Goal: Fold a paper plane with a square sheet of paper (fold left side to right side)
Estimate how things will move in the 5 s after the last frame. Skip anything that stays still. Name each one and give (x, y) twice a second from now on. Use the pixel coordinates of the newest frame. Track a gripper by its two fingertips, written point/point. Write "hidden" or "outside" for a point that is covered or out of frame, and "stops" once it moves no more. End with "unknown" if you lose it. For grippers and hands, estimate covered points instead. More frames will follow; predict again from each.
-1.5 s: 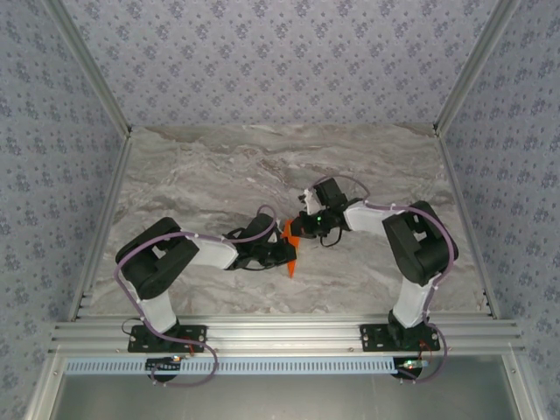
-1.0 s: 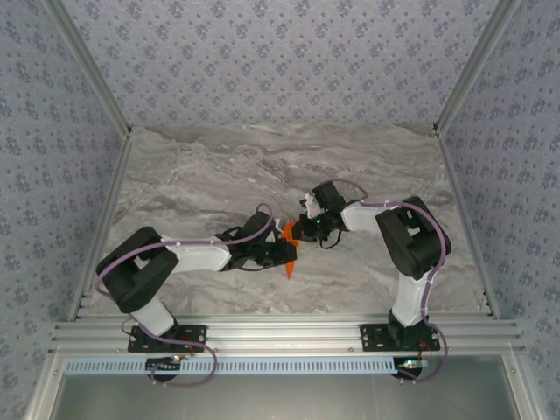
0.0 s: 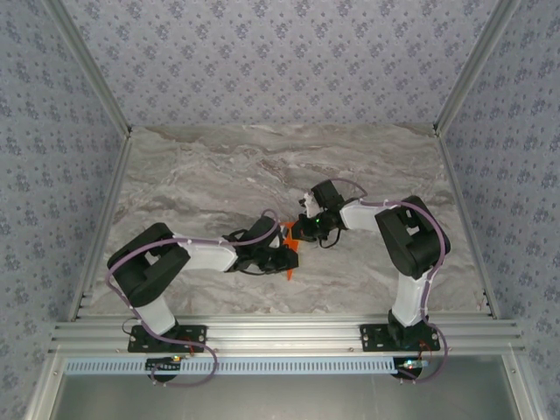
robot's left gripper: (294, 266)/(298, 265) (294, 269)/(298, 268) (291, 274)/(294, 273) (290, 276)/(293, 275) (287, 283)/(290, 283) (284, 272)/(286, 271) (296, 266)/(299, 266) (295, 275)/(298, 275) (285, 273)/(289, 273) (242, 239)/(256, 236) (236, 240)/(250, 237)
robot's right gripper: (292, 238)/(292, 238) (292, 238)/(292, 238) (292, 238)/(292, 238) (292, 238)/(292, 238) (292, 238)/(292, 238) (292, 238)/(292, 238) (292, 238)/(292, 238) (292, 238)/(292, 238) (294, 214)/(300, 216) (289, 226)/(306, 225) (303, 241)/(303, 241)

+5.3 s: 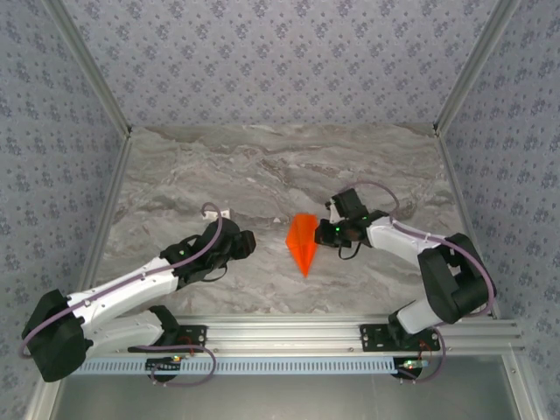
orange paper plane: (302, 241) (302, 241) (302, 241) (302, 241) (302, 241) (307, 240) (308, 218) (305, 205) stops
robot's left gripper: (235, 241)/(249, 238) (232, 241)/(247, 238) (216, 243)/(234, 238) (201, 250)/(219, 244) (199, 252)/(218, 246) (199, 252)/(218, 246) (200, 253)/(219, 247) (204, 255)/(225, 249) (206, 253)/(226, 248) (204, 248)/(225, 239) (164, 224)/(189, 210)
robot's right gripper: (315, 240)/(316, 240) (329, 236)/(342, 237) (292, 249)/(313, 242) (287, 257)/(307, 245) (296, 256)/(310, 247) (305, 253)/(309, 251) (311, 227)/(311, 227) (308, 213)/(308, 213) (304, 213)/(311, 212) (300, 204)/(318, 202) (362, 201)/(395, 204)

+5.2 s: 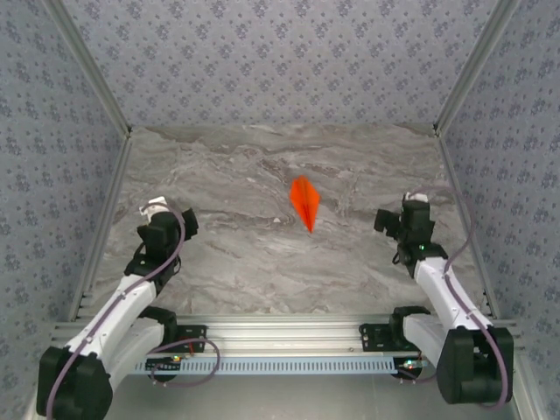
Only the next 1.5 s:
robot's left gripper: (154, 222)/(184, 212) (159, 217)/(190, 215) (163, 209)/(192, 208) (160, 201)/(189, 199)
robot's right gripper: (383, 214)/(415, 222) (379, 209)/(409, 213) (372, 201)/(402, 203) (370, 201)/(400, 203)

